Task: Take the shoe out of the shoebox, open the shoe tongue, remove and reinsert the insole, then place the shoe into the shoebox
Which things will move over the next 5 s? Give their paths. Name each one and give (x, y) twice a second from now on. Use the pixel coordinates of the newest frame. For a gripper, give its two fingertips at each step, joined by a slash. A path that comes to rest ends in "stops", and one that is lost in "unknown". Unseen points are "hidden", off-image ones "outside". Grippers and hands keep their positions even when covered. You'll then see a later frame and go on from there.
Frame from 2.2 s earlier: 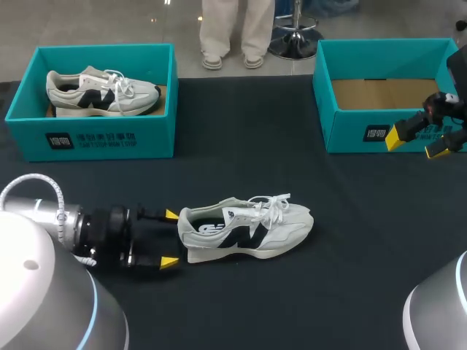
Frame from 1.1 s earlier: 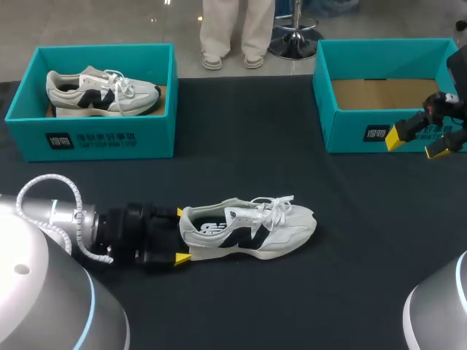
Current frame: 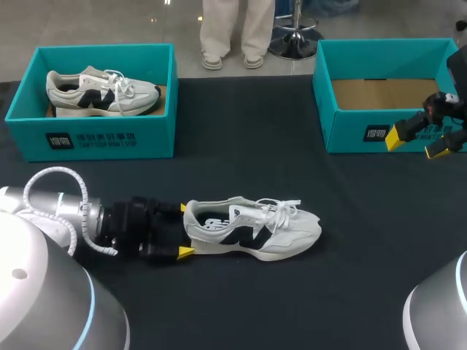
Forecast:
left gripper: (193, 210)/(195, 250) (196, 210)/(197, 249) (198, 209)/(199, 248) (200, 212)/(201, 247) (199, 218)/(200, 249) stops
right gripper: (389, 150)/(428, 158) (389, 150)/(428, 158) (389, 150)/(428, 158) (389, 150)/(428, 158) (389, 150)/(428, 158) (389, 153)/(429, 160) (347, 175)/(393, 177) (297, 185)/(346, 182) (269, 189)/(319, 184) (249, 197)/(299, 192) (228, 212)/(276, 210)

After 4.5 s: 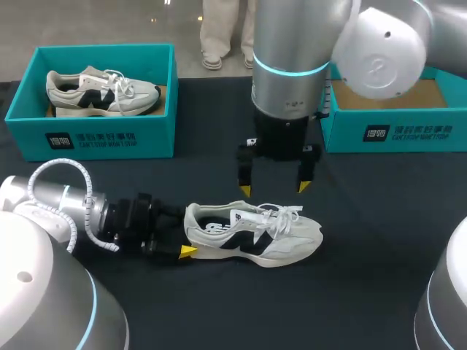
right gripper: (249, 197)/(299, 192) (228, 212)/(276, 210) (216, 221)/(263, 220) (219, 221)/(265, 220) (216, 224)/(261, 222) (217, 226)/(262, 223) (230, 224)/(262, 223) (247, 221)/(259, 222) (271, 219)/(277, 219) (255, 216)/(277, 215) (265, 212)/(271, 213)

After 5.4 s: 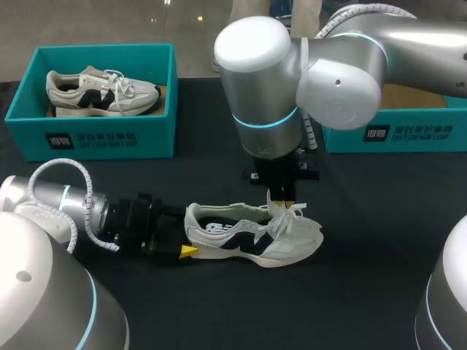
right gripper: (281, 208)/(287, 209) (299, 211)/(304, 212) (277, 208)/(296, 204) (254, 204)/(287, 195) (232, 203)/(277, 187) (239, 210)/(267, 193) (246, 217)/(258, 198) (246, 211)/(248, 204) (223, 205)/(226, 199) stops

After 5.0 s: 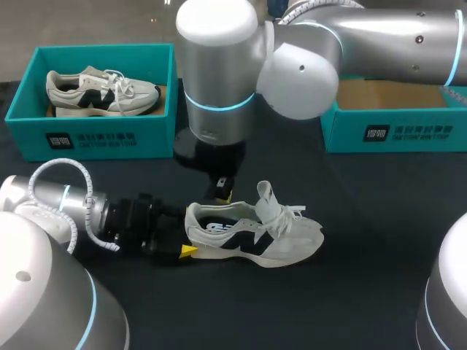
black insole with white logo: (254, 235) (254, 235) (254, 235) (254, 235) (254, 235) (254, 235) (254, 236) (253, 237) (251, 233) (247, 227) (237, 221)
right gripper: (223, 205)/(227, 200) (223, 216)/(228, 211) (233, 219)/(237, 214) (239, 224)/(243, 219) (233, 230)/(237, 225) (231, 233)/(235, 221) (228, 238)/(232, 227) (227, 233)/(231, 227) (231, 222)/(233, 218) (238, 212)/(241, 207) (228, 203)/(231, 198)

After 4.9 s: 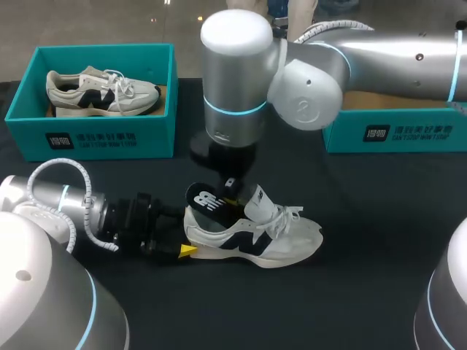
black insole with white logo: (240, 222) (226, 214) (225, 215) (225, 215) (225, 215) (225, 215) (222, 210) (218, 176) (218, 138) (218, 133) (216, 120)
right gripper: (231, 204)/(233, 200) (216, 196)/(220, 192) (215, 206)/(225, 192) (220, 210)/(236, 189) (214, 214)/(227, 197) (216, 208)/(220, 203) (214, 199)/(217, 196) (213, 165)/(215, 162) (213, 126)/(216, 123) (214, 122)/(217, 119) (213, 108)/(216, 105)

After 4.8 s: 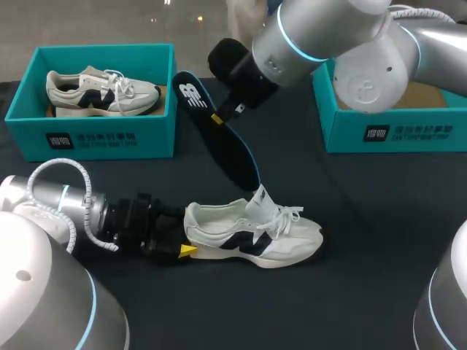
black insole with white logo: (218, 133) (216, 102) (227, 83) (240, 75) (234, 68) (228, 61) (234, 62) stops
left gripper: (197, 218)/(198, 249) (197, 218)/(198, 249) (197, 218)/(198, 249) (197, 218)/(198, 249) (197, 218)/(198, 249) (197, 218)/(198, 249) (197, 218)/(198, 249) (197, 218)/(197, 251) (193, 216)/(189, 255) (181, 210)/(170, 248) (173, 195)/(158, 231)
right gripper: (215, 122)/(217, 119) (213, 89)/(216, 87) (226, 68)/(228, 65) (241, 61)/(243, 59) (236, 52)/(238, 49) (231, 42)/(233, 40) (240, 43)/(242, 40) stops

